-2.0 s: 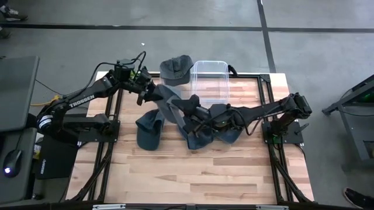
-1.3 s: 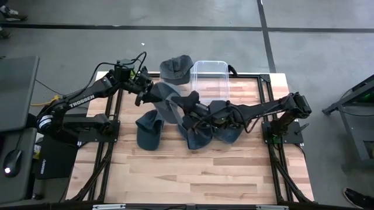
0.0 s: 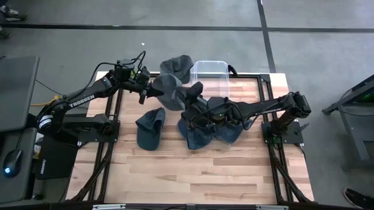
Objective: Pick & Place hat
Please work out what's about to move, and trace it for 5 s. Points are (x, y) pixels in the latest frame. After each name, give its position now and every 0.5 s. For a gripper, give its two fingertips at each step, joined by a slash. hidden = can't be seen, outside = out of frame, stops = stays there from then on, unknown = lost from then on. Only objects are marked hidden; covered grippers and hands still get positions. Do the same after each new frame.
gray baseball cap: (169, 92) (170, 100) (170, 90) (169, 83) (169, 81) (169, 80) (170, 77) (171, 75) (173, 74) (176, 74) (178, 75)
robot's left gripper: (163, 93)/(163, 93) (164, 89)/(164, 89) (162, 77)/(162, 77) (162, 74)/(162, 74) (161, 72)/(161, 72) (161, 72)/(161, 72) (162, 74)/(162, 74) (165, 76)/(165, 76) stops
robot's right gripper: (177, 92)/(177, 88) (198, 80)/(202, 73) (202, 97)/(205, 88) (186, 100)/(187, 91) (176, 106)/(176, 98) (172, 90)/(174, 83) (175, 75)/(178, 68) (181, 62)/(184, 55) (183, 57)/(186, 50) (182, 62)/(184, 55) (190, 60)/(193, 51)

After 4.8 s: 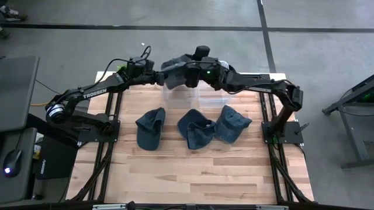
gray baseball cap: (177, 75) (180, 76) (179, 77) (177, 77) (177, 77) (177, 78) (175, 81) (175, 83) stops
robot's left gripper: (167, 76)/(167, 76) (167, 76)/(167, 76) (167, 76)/(167, 76) (167, 76)/(167, 76) (167, 76)/(168, 76) (169, 79)/(170, 80) (167, 77)/(171, 80) (169, 71)/(172, 75) (161, 82)/(162, 84) (154, 104)/(155, 105) (150, 115)/(151, 115)
robot's right gripper: (184, 61)/(186, 54) (195, 60)/(198, 50) (187, 89)/(187, 88) (179, 81)/(179, 81) (180, 72)/(180, 72) (181, 71)/(181, 71) (181, 70)/(181, 70) (183, 67)/(183, 67) (188, 81)/(188, 81) (186, 116)/(186, 116) (181, 125)/(181, 125)

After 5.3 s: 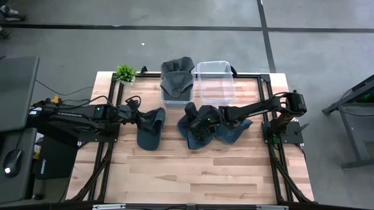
dark teal baseball cap: (150, 129) (150, 129) (150, 129) (150, 129) (150, 129) (152, 129) (152, 130) (153, 130) (156, 129) (159, 129) (163, 128)
robot's left gripper: (149, 115)/(150, 116) (149, 115)/(150, 115) (149, 116)/(150, 116) (150, 117)/(151, 117) (153, 118)/(154, 119) (158, 121)/(158, 121) (159, 121)/(159, 122) (160, 122)/(161, 123) (161, 122)/(161, 122) (163, 118)/(163, 118) (163, 111)/(163, 111)
robot's right gripper: (180, 127)/(179, 124) (171, 125)/(168, 118) (168, 124)/(164, 116) (166, 124)/(162, 117) (166, 121)/(162, 114) (170, 123)/(166, 117) (170, 127)/(166, 120) (170, 126)/(167, 123) (173, 125)/(173, 125) (179, 129)/(179, 129) (175, 129)/(174, 129)

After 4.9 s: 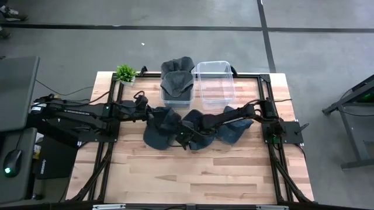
dark teal baseball cap: (161, 128) (169, 128) (174, 127) (176, 124) (177, 124) (178, 124) (172, 131) stops
robot's left gripper: (163, 112)/(163, 112) (162, 109)/(162, 109) (161, 107)/(161, 107) (161, 105)/(161, 106) (160, 104)/(163, 108) (163, 103)/(164, 108) (167, 108)/(167, 113) (171, 113)/(169, 118) (171, 114)/(169, 119) (170, 116)/(170, 117) (171, 115)/(171, 115)

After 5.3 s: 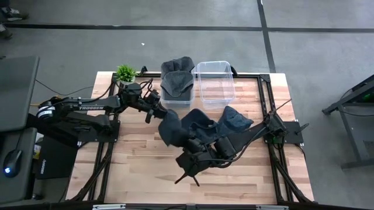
dark teal baseball cap: (173, 128) (177, 122) (181, 116) (181, 105) (180, 96) stops
robot's left gripper: (171, 115)/(171, 115) (172, 110)/(172, 110) (175, 101)/(175, 101) (179, 91)/(179, 91) (175, 82)/(175, 82) (180, 83)/(180, 83) (181, 84)/(181, 84) (182, 86)/(182, 86) (183, 90)/(183, 90) stops
robot's right gripper: (176, 133)/(173, 131) (179, 122)/(179, 116) (178, 131)/(178, 122) (184, 120)/(187, 112) (185, 114)/(189, 109) (185, 110)/(190, 105) (183, 106)/(188, 100) (181, 106)/(187, 100) (179, 112)/(188, 100) (184, 105)/(195, 94) (188, 106)/(197, 98)

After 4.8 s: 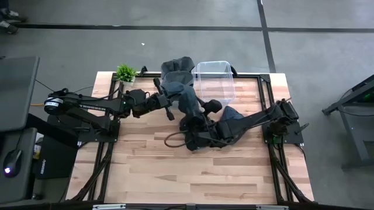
dark teal baseball cap: (183, 97) (182, 96) (182, 96) (183, 95) (183, 95) (185, 96) (186, 97) (198, 84) (209, 71) (214, 68) (216, 68)
robot's left gripper: (183, 92)/(183, 92) (183, 93)/(183, 93) (184, 95)/(184, 95) (184, 96)/(184, 96) (184, 96)/(184, 96) (184, 96)/(184, 96) (184, 93)/(186, 101) (179, 85)/(183, 99) (177, 83)/(182, 96) (170, 72)/(176, 83) (169, 69)/(175, 80)
robot's right gripper: (187, 105)/(197, 96) (186, 109)/(193, 101) (184, 106)/(193, 97) (191, 104)/(196, 98) (194, 101)/(194, 101) (198, 97)/(198, 97) (198, 96)/(198, 96) (207, 84)/(207, 84) (219, 60)/(219, 60) (222, 49)/(222, 49) (222, 56)/(222, 56)

